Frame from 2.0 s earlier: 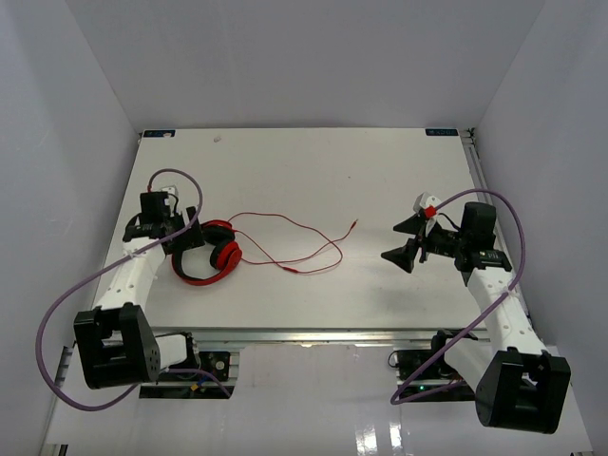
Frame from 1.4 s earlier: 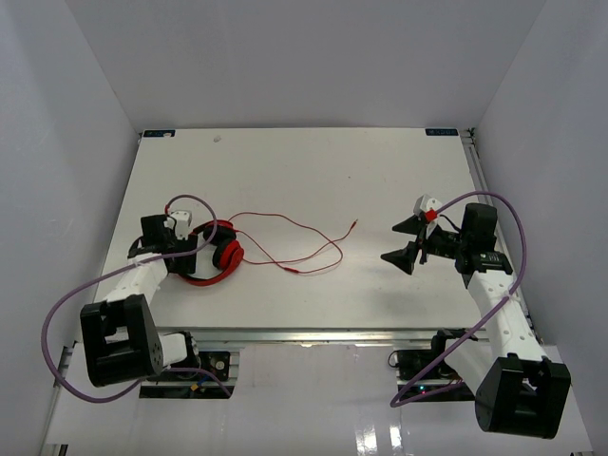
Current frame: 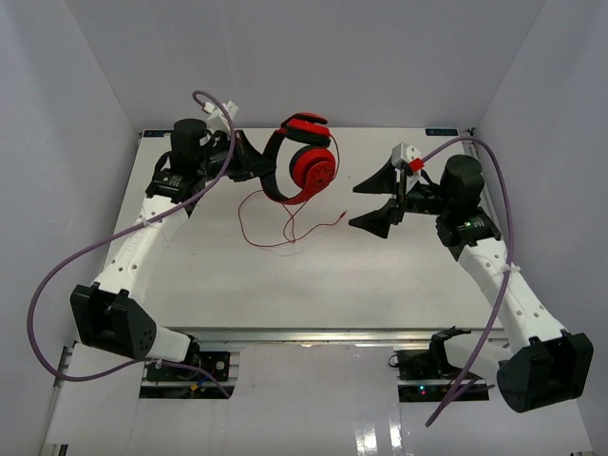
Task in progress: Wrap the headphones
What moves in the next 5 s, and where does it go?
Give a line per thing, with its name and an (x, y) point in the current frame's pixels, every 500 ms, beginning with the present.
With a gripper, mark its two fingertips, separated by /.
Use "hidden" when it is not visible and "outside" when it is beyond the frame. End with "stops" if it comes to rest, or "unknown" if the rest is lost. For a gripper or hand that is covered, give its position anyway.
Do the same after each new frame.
red and black wired headphones: (298, 159) (303, 131) (302, 110) (297, 95) (290, 90) (286, 87) (279, 88) (281, 117) (303, 200) (317, 242) (321, 246)
robot's left gripper: (274, 164)/(274, 164) (283, 144)/(283, 144) (286, 132)/(286, 131) (284, 114)/(284, 114) (274, 113)/(275, 112) (274, 116)/(275, 115) (255, 112)/(256, 111) (256, 147)/(257, 147) (279, 211)/(280, 211) (300, 217)/(300, 217) (305, 218)/(305, 219)
robot's right gripper: (348, 220)/(352, 189) (319, 226)/(317, 197) (294, 213)/(295, 187) (273, 222)/(273, 207) (291, 229)/(296, 196) (270, 213)/(279, 189) (282, 243)/(282, 243) (309, 251)/(309, 250) (358, 195)/(358, 195) (357, 182)/(358, 182) (374, 181)/(374, 181)

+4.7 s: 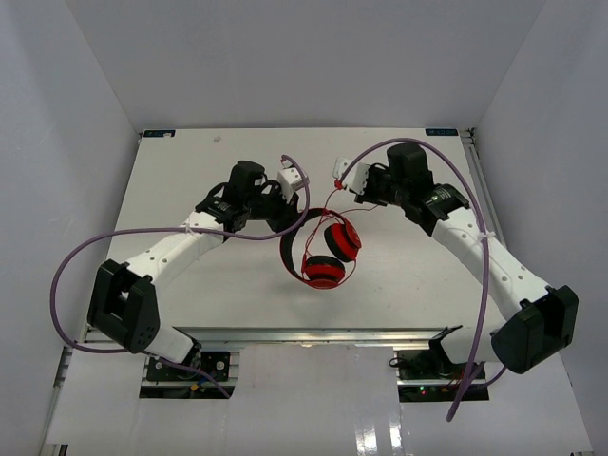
red and black wired headphones: (321, 248) (321, 245) (322, 239) (324, 226) (333, 162) (313, 126) (304, 143) (320, 202) (335, 230) (347, 222) (354, 191)
robot's left gripper: (303, 221)/(304, 222) (305, 215)/(305, 216) (305, 208)/(305, 209) (307, 195)/(307, 196) (306, 148)/(306, 149) (262, 97)/(263, 97) (259, 133)/(260, 134) (297, 195)/(297, 196) (311, 211)/(312, 212) (326, 197)/(327, 198) (328, 171)/(329, 172)
robot's right gripper: (361, 184)/(361, 183) (375, 185)/(375, 184) (383, 195)/(383, 195) (379, 204)/(379, 203) (344, 223)/(344, 222) (323, 229)/(323, 229) (335, 203)/(335, 202) (351, 180)/(351, 179) (363, 173)/(366, 168) (337, 211)/(339, 204) (328, 234)/(329, 222)

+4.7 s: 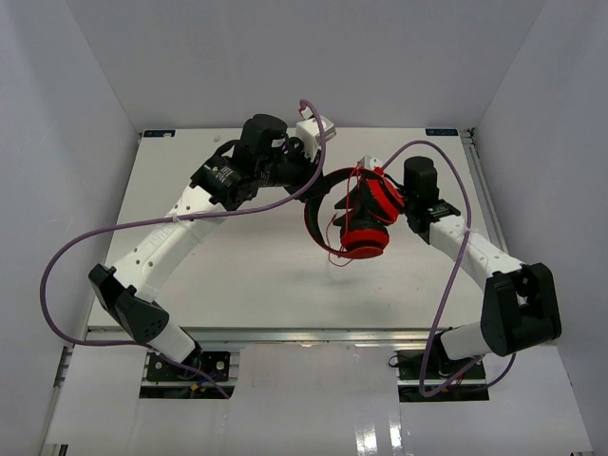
red and black wired headphones: (353, 214) (354, 176) (344, 169) (336, 166) (335, 166) (326, 143) (316, 187) (323, 233) (329, 245) stops
robot's left gripper: (329, 188)/(329, 188) (323, 153)/(324, 154) (309, 152)/(311, 153) (297, 148)/(298, 149) (297, 150)/(299, 151) (281, 142)/(283, 142) (273, 173)/(274, 173) (302, 211)/(302, 211) (312, 223)/(313, 223) (308, 212)/(309, 213) (306, 211)/(306, 212)
robot's right gripper: (332, 222)/(333, 207) (330, 245)/(330, 232) (345, 275)/(335, 250) (362, 235)/(373, 212) (344, 212)/(357, 202) (337, 240)/(337, 240) (363, 208)/(363, 207) (370, 184)/(372, 180) (347, 208)/(348, 205) (347, 233)/(352, 204) (347, 236)/(352, 207)

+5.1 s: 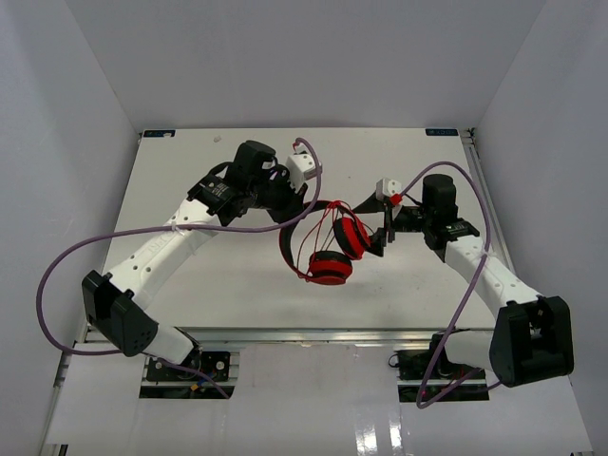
red and black wired headphones: (325, 243) (329, 237) (332, 234) (331, 233) (329, 232) (331, 231) (326, 229) (317, 231) (309, 229) (310, 235) (312, 234)
robot's left gripper: (305, 213)/(306, 214) (313, 208)/(314, 209) (313, 202)/(314, 203) (312, 200)/(312, 201) (311, 200)/(312, 201) (312, 199)/(312, 200) (304, 202)/(305, 203) (286, 221)/(287, 221) (280, 227)/(281, 227) (281, 233)/(282, 233) (283, 232)/(284, 232)
robot's right gripper: (348, 243)/(351, 212) (314, 221)/(314, 220) (323, 235)/(327, 214) (354, 220)/(371, 200) (326, 254)/(324, 226) (321, 223)/(322, 223) (338, 237)/(338, 237) (333, 265)/(334, 265) (339, 254)/(339, 254) (357, 224)/(357, 224) (360, 222)/(360, 223)

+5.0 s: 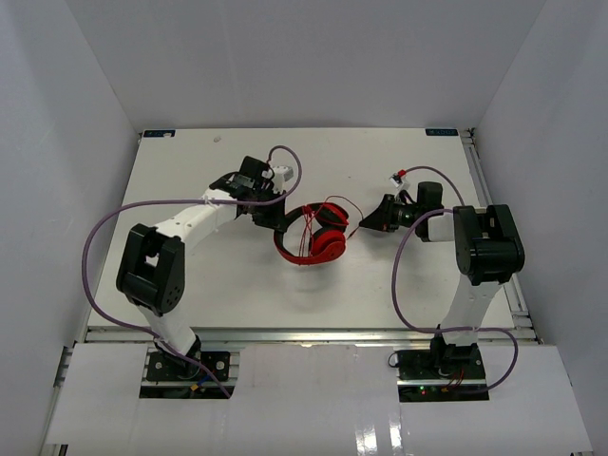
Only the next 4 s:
red and black wired headphones: (312, 234) (318, 212) (308, 198) (311, 206) (319, 208) stops
robot's left gripper: (285, 229)/(286, 230) (288, 202)/(289, 202) (279, 203)/(280, 202) (281, 219)/(282, 218) (283, 217)/(294, 215) (272, 211)/(300, 212) (259, 239)/(282, 256) (244, 232)/(269, 251) (240, 230)/(266, 248)
robot's right gripper: (359, 223)/(359, 223) (345, 233)/(345, 233) (335, 242)/(335, 242) (329, 246)/(329, 246) (329, 245)/(332, 245) (364, 232)/(380, 222) (390, 220)/(417, 210) (405, 223)/(433, 215) (407, 222)/(435, 216)

